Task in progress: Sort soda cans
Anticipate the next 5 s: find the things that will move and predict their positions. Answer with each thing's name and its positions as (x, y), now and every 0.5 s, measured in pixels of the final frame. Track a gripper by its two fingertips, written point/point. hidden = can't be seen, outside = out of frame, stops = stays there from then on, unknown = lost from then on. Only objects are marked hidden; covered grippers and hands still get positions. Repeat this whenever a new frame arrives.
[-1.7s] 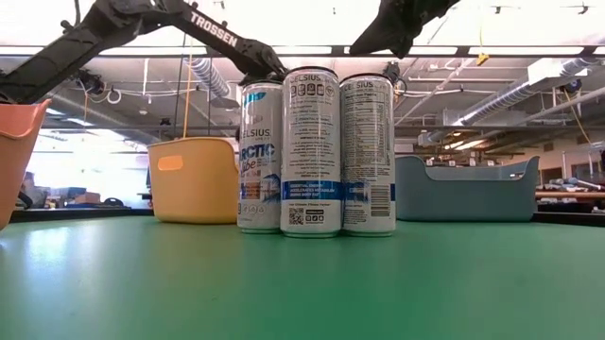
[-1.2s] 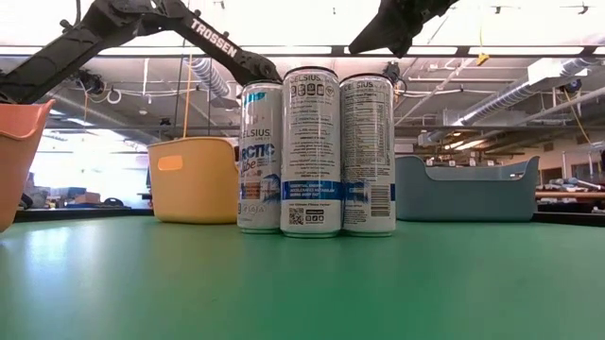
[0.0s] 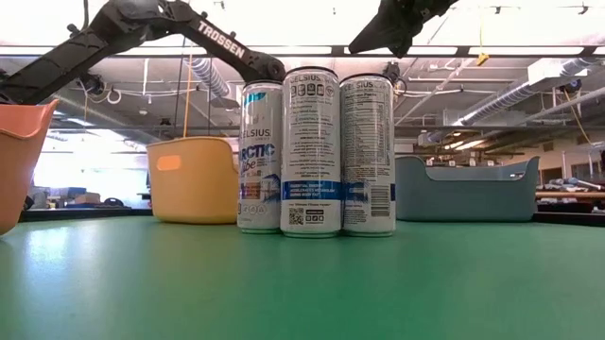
blue and silver Red Bull can: hidden hidden hidden hidden hidden (323, 51) (282, 16) (184, 2) (176, 73) (207, 170) (221, 199)
yellow plastic basket: (215, 180) (225, 167) (225, 171) (222, 180) stops
robot's left gripper: (262, 197)/(259, 198) (261, 210)/(258, 216) (254, 204)/(252, 206) (260, 176)/(258, 177) (277, 120)/(275, 123) (322, 81)/(311, 83) outside outside (252, 135)/(216, 112) (232, 230)/(199, 220) (270, 226)/(232, 203)
robot's right gripper: (349, 49)/(349, 49) (349, 49)/(349, 49) (348, 48)/(348, 48) (345, 43)/(345, 43) (369, 15)/(369, 15) outside outside outside outside outside outside

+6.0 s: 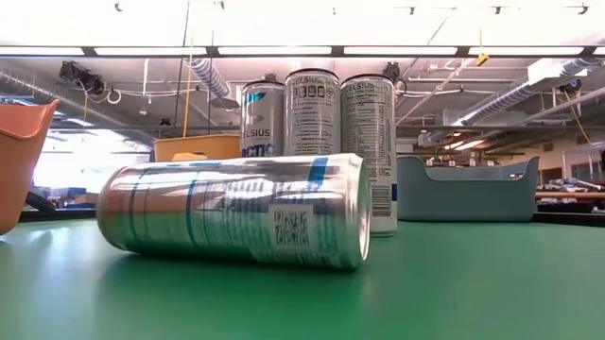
blue and silver Red Bull can: (236, 210) (262, 209) (286, 209) (298, 209) stops
white Celsius can: (312, 154) (312, 154) (316, 155) (325, 157) (330, 158) stops
white Celsius can: (369, 156) (369, 156) (373, 156) (383, 156) (389, 156) (393, 156) (392, 156) (386, 156) stops
robot's right gripper: outside outside (194, 67)/(220, 100) (210, 108)/(236, 126) (222, 13)/(248, 50) (280, 159)/(283, 159) (275, 161)/(276, 161) (213, 65)/(214, 65) outside (233, 50)/(233, 50) (224, 143)/(224, 143)

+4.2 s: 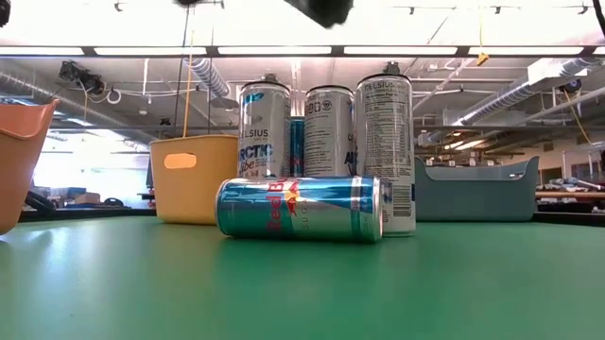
blue and silver Red Bull can: (300, 209) (300, 209) (300, 209) (300, 209) (300, 209) (299, 209) (299, 209) (300, 209) (293, 209) (280, 209) (272, 209)
robot's right gripper: outside (224, 126)/(224, 126) (250, 152)/(251, 152) (263, 176)/(263, 176) (256, 137)/(256, 137) (268, 177)/(268, 177) (217, 125)/(217, 125) (278, 170)/(278, 170) (220, 167)/(220, 167) (197, 141)/(229, 148) (176, 181)/(245, 187)

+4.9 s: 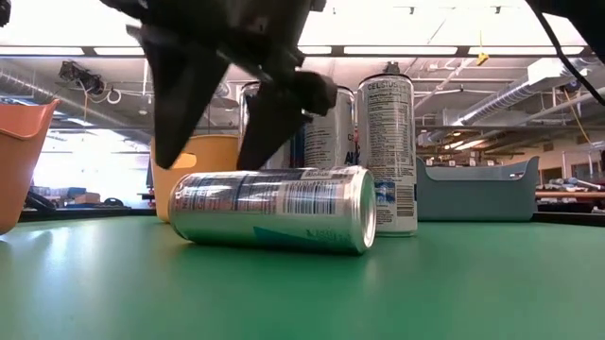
blue and silver Red Bull can: (273, 209) (267, 210) (215, 109) (224, 30) (262, 19) (225, 48) (221, 53) hidden hidden hidden hidden
robot's right gripper: (168, 166)/(240, 177) (161, 219)/(227, 223) (130, 179)/(185, 194) outside outside/(231, 1) (200, 24)/(217, 39) outside/(229, 4) outside outside outside outside

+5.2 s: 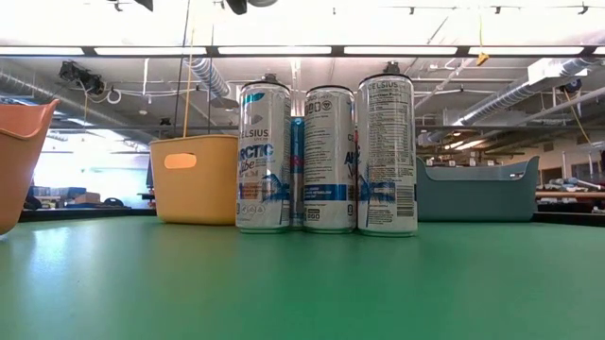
blue and silver Red Bull can: (262, 0) (257, 8) (252, 17) (247, 25) (246, 25) (245, 25) (245, 25) (265, 49) (301, 111) hidden hidden
robot's left gripper: outside outside (265, 34)/(262, 20) (265, 25)/(259, 12) (265, 26)/(259, 10) (265, 26)/(258, 11) (265, 29)/(258, 14) (252, 70)/(257, 61) (246, 67)/(247, 63) (245, 77)/(245, 77) (242, 76)/(243, 76)
robot's right gripper: outside outside outside outside outside outside/(235, 5) outside (244, 19)/(258, 30) (268, 81)/(283, 89) (257, 121)/(275, 125) (219, 131)/(238, 136)

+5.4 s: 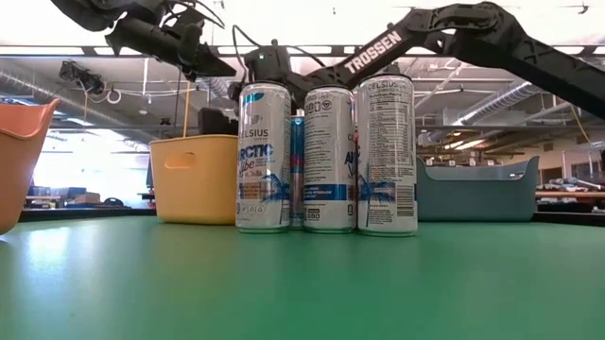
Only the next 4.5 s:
robot's left gripper: (236, 73)/(236, 73) (235, 75)/(235, 75) (235, 76)/(235, 76) (235, 76)/(235, 76) (231, 59)/(231, 59) (222, 35)/(222, 35) (224, 36)/(224, 36) (223, 50)/(223, 50) stops
robot's right gripper: (221, 139)/(240, 141) (229, 157)/(248, 160) (230, 164)/(253, 167) (225, 147)/(251, 151) (222, 87)/(249, 92) (248, 24)/(267, 39) outside/(350, 22) (378, 5)/(387, 43) (373, 55)/(383, 79) (376, 80)/(382, 101)

